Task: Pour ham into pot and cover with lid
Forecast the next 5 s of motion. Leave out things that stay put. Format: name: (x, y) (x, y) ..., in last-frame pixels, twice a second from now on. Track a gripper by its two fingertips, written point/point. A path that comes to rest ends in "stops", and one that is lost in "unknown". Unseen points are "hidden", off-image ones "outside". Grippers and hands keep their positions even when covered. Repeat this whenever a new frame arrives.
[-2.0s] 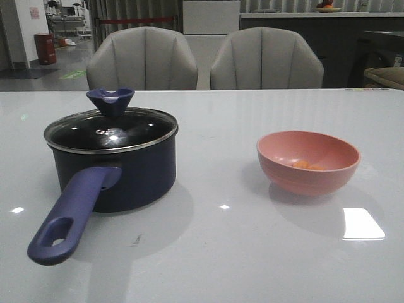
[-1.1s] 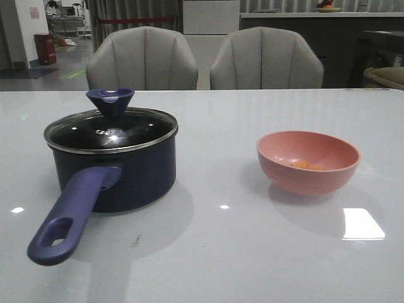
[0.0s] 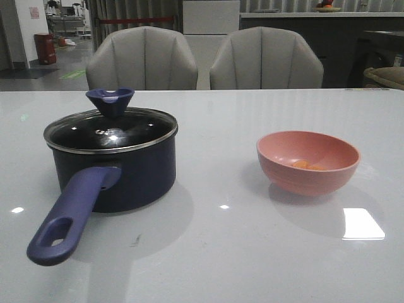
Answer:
glass lid with blue knob: (111, 126) (111, 126) (111, 126) (111, 126) (111, 126) (111, 126) (110, 126) (105, 104) (44, 82) (2, 133) (2, 179)
left gripper: outside outside outside (49, 68)/(109, 74) (59, 80)/(119, 86) (75, 99)/(136, 105) (82, 109)/(140, 111) (77, 87)/(134, 89) (30, 67)/(57, 66) outside outside

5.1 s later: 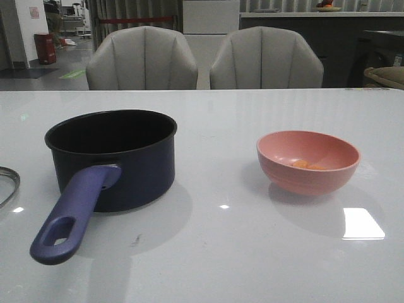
pink bowl: (309, 163) (309, 163) (309, 163) (309, 163) (309, 163) (309, 163) (309, 163) (309, 163) (309, 163) (308, 157) (276, 122)
orange ham slices: (308, 168) (308, 168) (308, 168) (308, 168) (308, 168) (308, 168) (308, 168) (308, 168) (308, 168) (307, 163) (300, 141)
right gripper: outside outside outside outside outside outside outside outside (358, 135)/(394, 140) (329, 160)/(358, 162) (303, 120)/(325, 123)

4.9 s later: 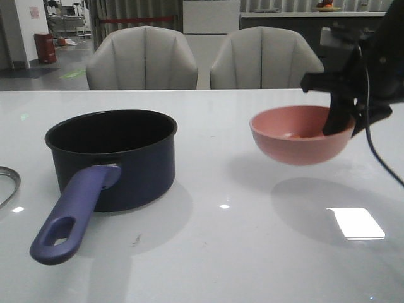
pink bowl: (302, 134) (169, 70) (126, 46) (106, 50) (102, 59) (106, 46) (142, 42) (218, 67) (295, 139) (321, 167) (323, 168)
orange ham slices: (300, 141) hidden (124, 62) (113, 82) (116, 112) hidden hidden hidden hidden hidden hidden
right gripper: (328, 133)/(350, 136) (202, 68)/(224, 70) (159, 44)/(180, 44) (125, 60)/(141, 65) (123, 88)/(138, 93) (122, 68)/(137, 73) (160, 51)/(178, 54) (248, 68)/(270, 67) (319, 134)/(344, 133) (340, 155)/(371, 157) outside

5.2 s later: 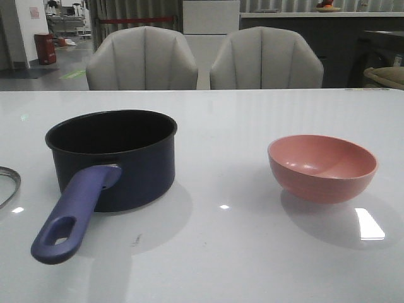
glass lid with blue knob: (3, 186) (3, 186) (3, 186) (3, 186) (3, 186) (3, 186) (3, 186) (3, 186) (4, 186) (3, 177) (5, 119)

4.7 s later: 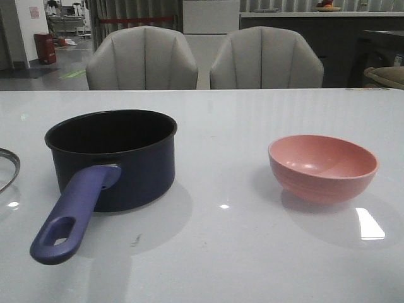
glass lid with blue knob: (3, 169) (6, 87) (102, 88) (105, 118) (109, 121) (110, 126) stops
left gripper: outside (0, 73)/(12, 72) (75, 73)/(125, 75) (82, 100)/(129, 106) (87, 105)/(133, 110) (89, 111)/(135, 115) (98, 71)/(145, 75) (22, 17)/(68, 23) outside outside outside

